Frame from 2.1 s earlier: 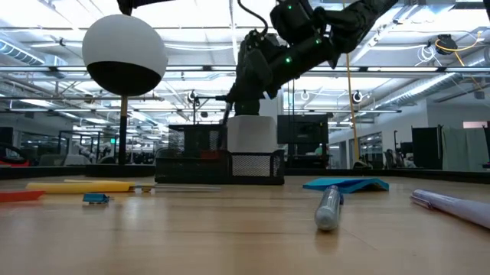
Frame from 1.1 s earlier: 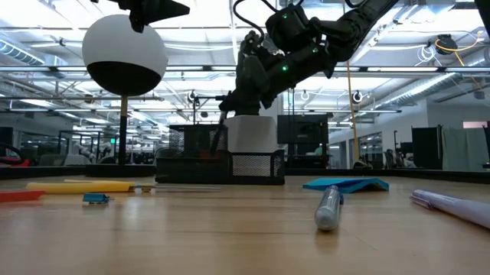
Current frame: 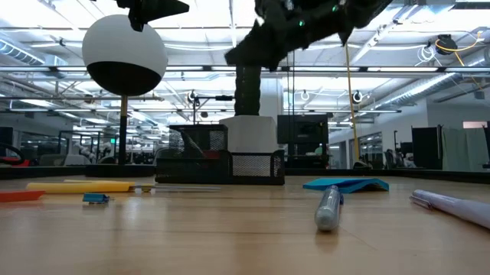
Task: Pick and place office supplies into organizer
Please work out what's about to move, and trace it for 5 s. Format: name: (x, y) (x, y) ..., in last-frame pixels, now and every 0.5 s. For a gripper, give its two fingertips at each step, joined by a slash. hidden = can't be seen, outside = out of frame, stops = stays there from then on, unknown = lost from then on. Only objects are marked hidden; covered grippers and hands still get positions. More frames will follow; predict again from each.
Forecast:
gray marker with blue cap: (329, 207) (329, 207) (329, 207) (329, 207) (329, 207) (329, 207) (329, 207) (329, 207) (324, 207) (313, 203) (286, 164)
robot's right gripper: (229, 55)/(231, 61) (232, 20)/(230, 26) outside (272, 10)/(262, 14) (301, 45)/(287, 46) (329, 109)/(308, 107) (351, 146)/(325, 142) (357, 171)/(325, 165) (367, 209)/(335, 203) (343, 200)/(336, 199) (308, 155)/(302, 153)

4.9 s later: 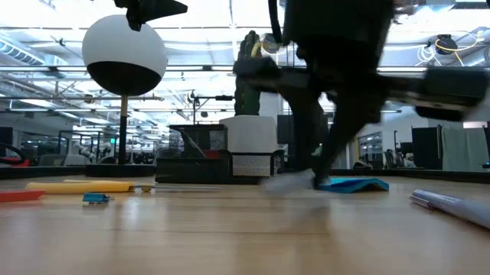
gray marker with blue cap: (296, 183) (255, 111) (234, 71) (227, 34) (222, 5) (219, 9) (215, 13) (210, 7) (200, 2) (155, 149) (145, 178)
robot's left gripper: (188, 7)/outside (188, 7)/outside (188, 5)/outside (189, 0)/outside outside outside outside outside outside outside outside
robot's right gripper: (320, 171)/(314, 170) (264, 98)/(261, 95) (247, 71)/(246, 68) (240, 34)/(240, 32) (237, 12)/(237, 10) (231, 3)/(232, 2) (214, 9)/(216, 8) (209, 3)/(210, 2) outside outside (199, 0)/(199, 0)

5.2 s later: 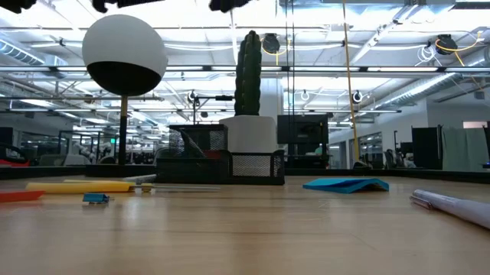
robot's left gripper: outside (149, 19)/(154, 14) (150, 78)/(155, 73) (151, 87)/(152, 80) (166, 60)/(167, 49) (164, 58)/(164, 46) (165, 49)/(165, 36) (164, 51)/(164, 37) (169, 81)/(171, 70) (159, 104)/(164, 100) (160, 127)/(167, 127)
robot's right gripper: (217, 9)/(217, 9) (239, 37)/(240, 36) (254, 58)/(254, 58) (284, 52)/(284, 52) (276, 53)/(276, 53) (250, 32)/(251, 32) (243, 22)/(244, 22) stops

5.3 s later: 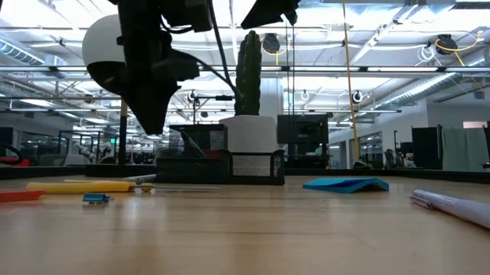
robot's left gripper: (152, 135)/(160, 135) (179, 128)/(189, 124) (227, 106)/(235, 98) (172, 135)/(183, 132) (140, 151)/(152, 151) (133, 165)/(145, 167) (131, 168)/(143, 170) (131, 183)/(143, 185) (141, 184)/(153, 186) (143, 184)/(155, 186) (145, 184)/(158, 186)

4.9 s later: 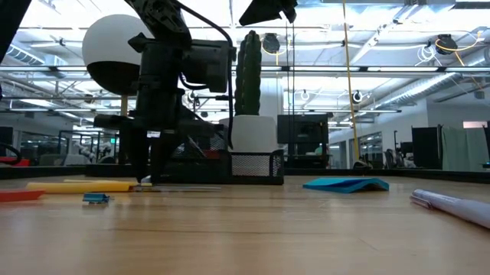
black pen: (196, 147) (205, 147) (211, 147) (203, 147) (195, 147) (181, 147) (177, 147) stops
gray marker with blue cap: (152, 179) (157, 179) (158, 180) (150, 177) (140, 172) (124, 155) (124, 131) (141, 100) (163, 69) (173, 46) (173, 24)
black mesh desk organizer: (218, 157) (230, 157) (237, 157) (228, 157) (218, 157) (205, 156) (201, 156) stops
robot's left gripper: (144, 184)/(157, 186) (146, 184)/(158, 186) (150, 184)/(154, 185) (142, 181)/(145, 181) (125, 175)/(128, 176) (110, 158)/(113, 159) (111, 132)/(114, 133) (132, 104)/(135, 104) (161, 72)/(163, 72) (164, 67)/(166, 67) (175, 37)/(176, 37)
robot's right gripper: (243, 23)/(243, 23) (243, 23)/(243, 23) (243, 23)/(243, 23) (243, 23)/(243, 23) (243, 23)/(243, 23) (242, 23)/(243, 23) (241, 20)/(241, 20) (241, 19)/(241, 19) (241, 19)/(241, 20) (241, 19)/(241, 20) (237, 13)/(238, 13)

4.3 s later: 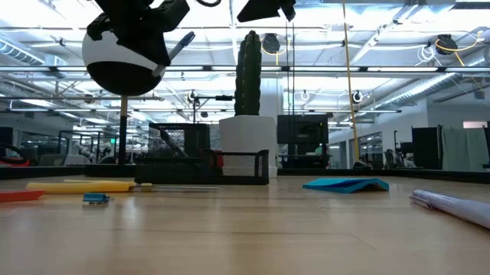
gray marker with blue cap: (173, 54) (173, 33) (173, 11) (182, 0) hidden hidden hidden hidden hidden (230, 2) (232, 18)
robot's left gripper: (165, 65)/(168, 64) (171, 55)/(173, 55) (168, 21)/(170, 20) outside outside outside outside outside outside outside outside
robot's right gripper: (241, 19)/(241, 20) (240, 18)/(240, 19) (237, 12)/(237, 12) (230, 0)/(230, 0) outside outside outside outside outside outside outside

